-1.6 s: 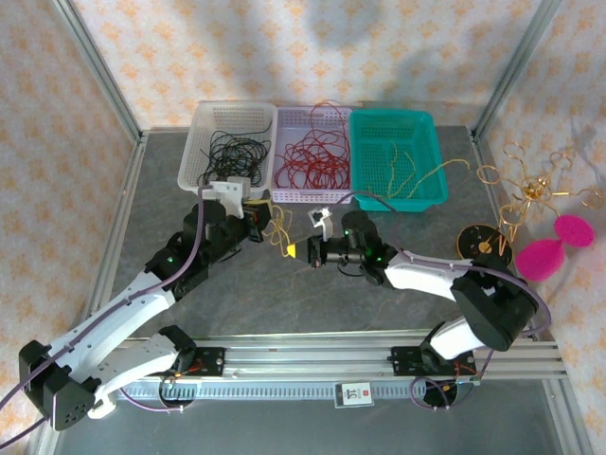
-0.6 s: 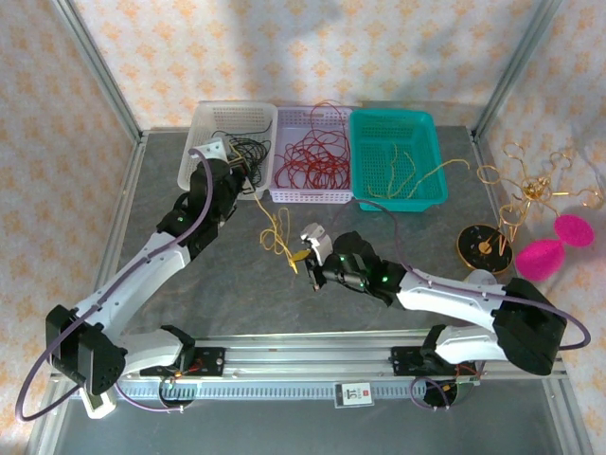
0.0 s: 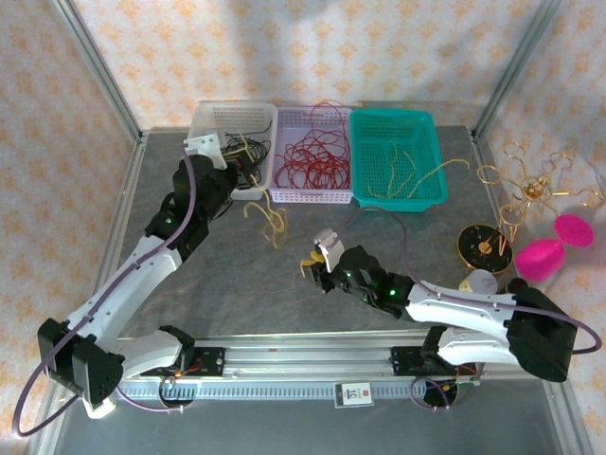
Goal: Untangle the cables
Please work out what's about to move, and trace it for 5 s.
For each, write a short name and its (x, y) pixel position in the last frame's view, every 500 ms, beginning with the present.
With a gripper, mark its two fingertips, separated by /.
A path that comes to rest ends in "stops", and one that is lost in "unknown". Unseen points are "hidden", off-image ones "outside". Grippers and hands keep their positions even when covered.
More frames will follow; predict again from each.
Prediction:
yellow cable: (265, 195) (273, 207) (278, 216) (278, 216) (269, 210) (261, 207) (244, 189) (246, 183) (231, 174) (222, 172) (225, 174)
yellow cable: (276, 229) (284, 241) (289, 251) (290, 252) (286, 257) (286, 259) (303, 257) (321, 254) (327, 247) (327, 254) (328, 261)
robot's left gripper: (245, 151)/(245, 151) (258, 173)/(258, 173) (265, 186)/(265, 186) (264, 184)/(265, 184) (254, 174)/(255, 174) (233, 162)/(234, 162) (179, 121)/(180, 120) (182, 111)/(183, 111) (148, 104)/(149, 104) (150, 96)/(151, 96) (206, 122)/(207, 123)
robot's right gripper: (304, 261)/(312, 254) (315, 258)/(327, 253) (305, 263)/(314, 256) (304, 270)/(312, 253) (292, 253)/(292, 253) (289, 262)/(289, 262) (316, 260)/(316, 260) (348, 250)/(348, 250) (377, 245)/(377, 245) (378, 251)/(378, 251) (351, 262)/(360, 263)

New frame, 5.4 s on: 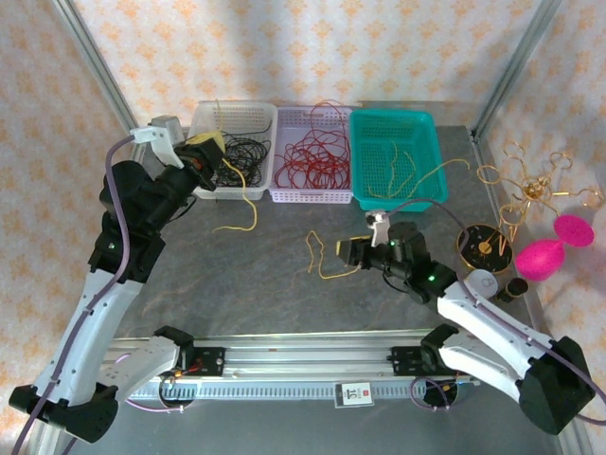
yellow cable: (242, 180) (252, 185) (258, 187) (260, 189) (263, 192) (263, 204) (308, 164) (312, 155) (307, 155) (302, 157) (298, 160)
robot's left gripper: (217, 133)/(218, 134) (225, 138)/(225, 138) (228, 141)/(228, 141) (228, 142)/(229, 142) (221, 131)/(222, 131) (211, 129)/(230, 126) (198, 156)/(217, 154) (235, 198)/(244, 199) (244, 194)/(253, 194) (243, 174)/(254, 177) (239, 161)/(254, 166)
robot's right gripper: (339, 244)/(351, 241) (301, 235)/(313, 223) (277, 230)/(285, 220) (274, 222)/(276, 221) (282, 231)/(282, 231) (302, 234)/(302, 234) (334, 188)/(334, 188) (342, 181)/(342, 181) (338, 184)/(338, 184) (332, 188)/(332, 188) (327, 193)/(327, 193)

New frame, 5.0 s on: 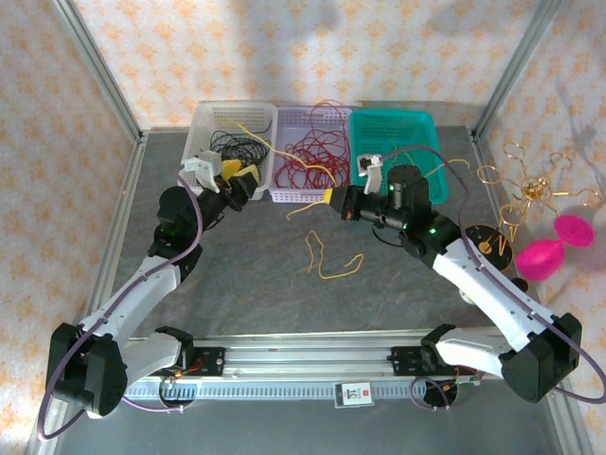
yellow cable: (298, 160) (299, 163) (300, 166) (302, 166) (307, 167) (309, 157) (312, 148) (314, 138) (315, 172) (315, 205) (320, 221)
robot's left gripper: (239, 162)/(254, 167) (232, 145)/(255, 156) (234, 131)/(255, 140) (236, 122)/(245, 126) (233, 119)/(234, 119) (250, 153)/(250, 153) (273, 188)/(274, 189) (288, 208)/(289, 208) (289, 204)/(289, 205) (292, 206)/(292, 206) (297, 216)/(297, 217)
robot's right gripper: (327, 193)/(327, 193) (325, 196)/(325, 196) (325, 198)/(325, 198) (327, 197)/(327, 197) (332, 197)/(332, 197) (357, 156)/(357, 156) (350, 158)/(350, 158) (355, 131)/(355, 131) (326, 192)/(333, 188) (320, 213)/(332, 192) (306, 230)/(310, 209)

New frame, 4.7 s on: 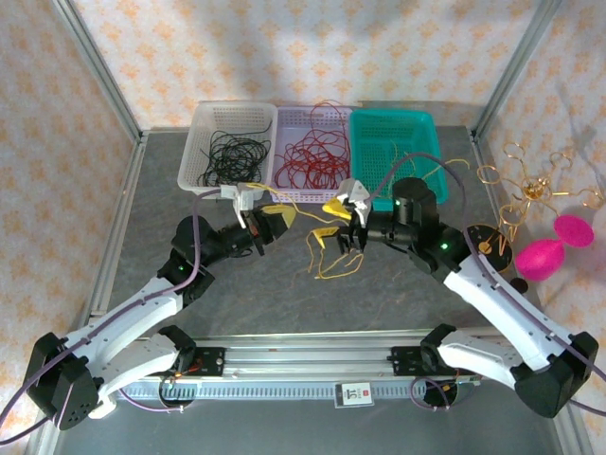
yellow cable: (315, 218) (323, 223) (327, 221) (315, 215) (305, 206) (310, 186) (327, 164) (353, 142) (378, 120) (386, 126) (389, 140)
robot's left gripper: (294, 210)/(294, 210) (298, 219)/(298, 220) (299, 225)/(300, 225) (300, 226)/(300, 226) (305, 226)/(305, 226) (306, 232)/(306, 232) (300, 223)/(306, 232) (290, 221)/(300, 229) (290, 225)/(300, 232) (294, 228)/(305, 236) (294, 227)/(305, 234)
robot's right gripper: (316, 231)/(324, 209) (301, 229)/(304, 209) (294, 217)/(295, 205) (287, 206)/(287, 206) (291, 182)/(291, 182) (318, 146)/(318, 146) (341, 113)/(341, 113) (411, 106)/(411, 106) (402, 124)/(402, 124) (394, 142)/(401, 143) (401, 129)/(414, 132)

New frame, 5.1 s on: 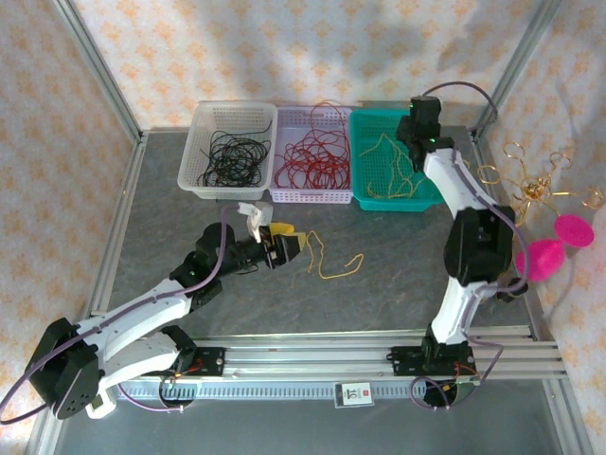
yellow cable: (390, 142) (389, 150) (388, 158) stops
yellow cable: (329, 260) (329, 260) (329, 260) (329, 260) (329, 260) (329, 260) (324, 252) (318, 243) (313, 236) (313, 233) (324, 216)
robot's left gripper: (294, 228)/(305, 235) (294, 231)/(304, 239) (294, 233)/(304, 242) (291, 236)/(301, 244) (282, 247)/(293, 251) (281, 264)/(290, 264) (284, 264)/(293, 263) (290, 254)/(297, 252) (301, 240)/(303, 238) (298, 237)/(299, 236) (295, 241)/(295, 241)
robot's right gripper: (407, 126)/(422, 130) (419, 160)/(434, 166) (417, 162)/(431, 168) (407, 147)/(421, 152) (394, 182)/(409, 187) (355, 261)/(371, 263) (354, 256)/(358, 258) (355, 235)/(355, 235) (348, 226)/(348, 226) (350, 222)/(350, 222) (358, 214)/(358, 214)

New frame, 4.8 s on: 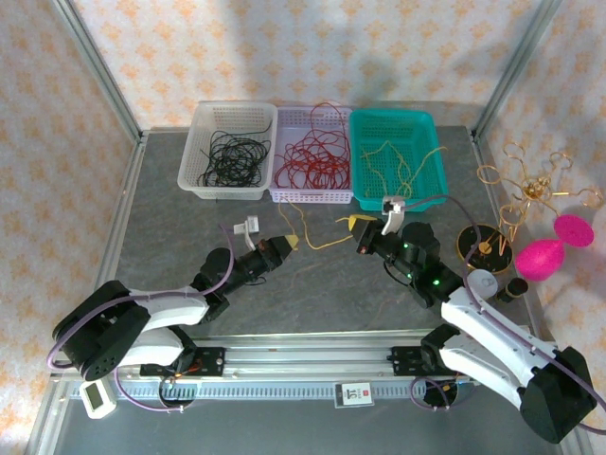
yellow cable: (312, 231) (342, 192) (372, 153) (402, 114) (399, 149) (386, 166) (387, 169) stops
robot's left gripper: (297, 238)/(297, 238) (284, 252)/(284, 252) (284, 245)/(294, 244) (284, 228)/(292, 229) (270, 232)/(279, 232) (267, 235)/(276, 234) (270, 238)/(278, 237) (270, 237)/(279, 236) (266, 240)/(277, 238) stops
robot's right gripper: (353, 217)/(353, 217) (379, 195)/(379, 195) (394, 163)/(394, 163) (453, 109)/(453, 109) (427, 127)/(427, 127) (413, 153)/(413, 153) (406, 168)/(407, 168) (404, 154)/(419, 153) (420, 141)/(436, 145) (414, 156)/(428, 162) (416, 168)/(417, 168)

